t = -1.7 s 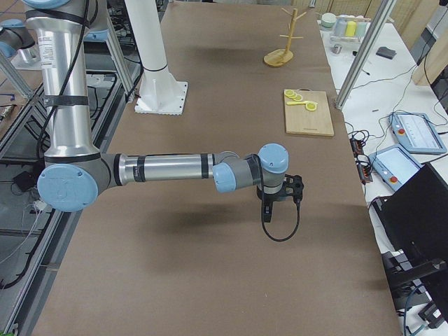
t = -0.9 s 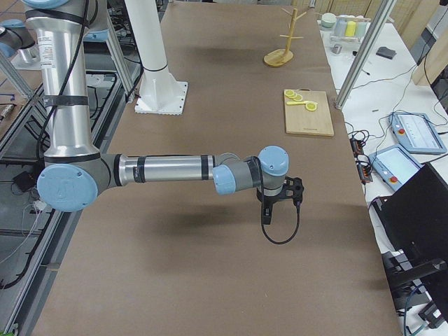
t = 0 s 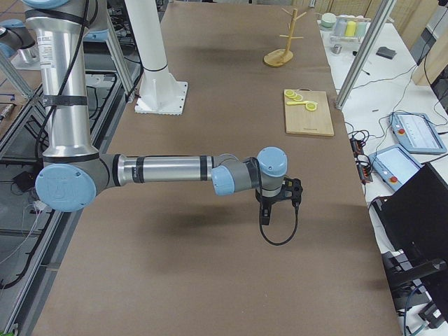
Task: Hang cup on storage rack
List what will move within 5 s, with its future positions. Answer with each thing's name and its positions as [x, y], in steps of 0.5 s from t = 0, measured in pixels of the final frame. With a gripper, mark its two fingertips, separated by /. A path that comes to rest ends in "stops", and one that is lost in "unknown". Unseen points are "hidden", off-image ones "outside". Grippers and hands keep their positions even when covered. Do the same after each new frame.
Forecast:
dark blue cup with yellow interior: hidden hidden [277, 189] [277, 189] [277, 189] [269, 162] [259, 125] [249, 99] [247, 91] [245, 87] [244, 88]
right gripper: [265, 225]/[265, 220] [274, 214]/[273, 205] [283, 202]/[282, 189] [283, 200]/[282, 190] [282, 198]/[281, 191] [272, 169]/[273, 163] [258, 130]/[261, 125] [245, 102]/[250, 98] [242, 92]/[247, 89] [243, 89]/[248, 86] [248, 92]/[251, 88]
left gripper: outside outside outside outside outside outside outside [249, 19]/[255, 17] [250, 36]/[257, 34] [247, 48]/[255, 46] [239, 55]/[248, 53]

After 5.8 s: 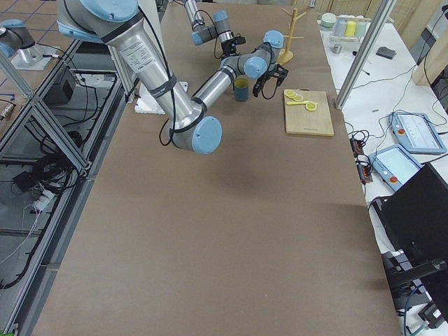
dark blue cup with yellow interior: [242, 90] [242, 90] [242, 90] [242, 89] [243, 88] [246, 83] [264, 62] [287, 37] [296, 26] [296, 23] [296, 21]
right gripper: [255, 97]/[258, 92] [269, 137]/[270, 132] [276, 166]/[276, 160] [278, 176]/[278, 171] [278, 176]/[278, 170] [279, 176]/[279, 170] [279, 174]/[279, 169] [280, 171]/[280, 166] [281, 169]/[281, 165] stops
left gripper: [225, 66]/[237, 64] [226, 77]/[237, 74] [229, 84]/[238, 80] [231, 87]/[239, 82] [233, 87]/[238, 83] [236, 85]/[239, 82] [254, 64]/[257, 62] [278, 39]/[281, 37] [287, 27]/[290, 25] [288, 21]/[291, 19] [288, 16]/[291, 14]

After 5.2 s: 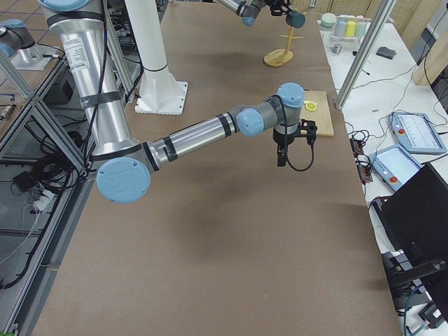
right gripper: [281, 167]/[281, 162] [281, 166]/[281, 161] [281, 166]/[281, 161] [281, 166]/[281, 161] [281, 168]/[281, 163] [281, 170]/[281, 166] [280, 183]/[280, 178] [279, 196]/[279, 191] [277, 210]/[277, 204] [275, 217]/[275, 211] [275, 216]/[275, 210]
left gripper: [288, 13]/[291, 11] [282, 18]/[293, 5] [279, 17]/[291, 3] [270, 15]/[279, 10] [263, 13]/[271, 13] [258, 9]/[266, 10] outside outside outside outside outside

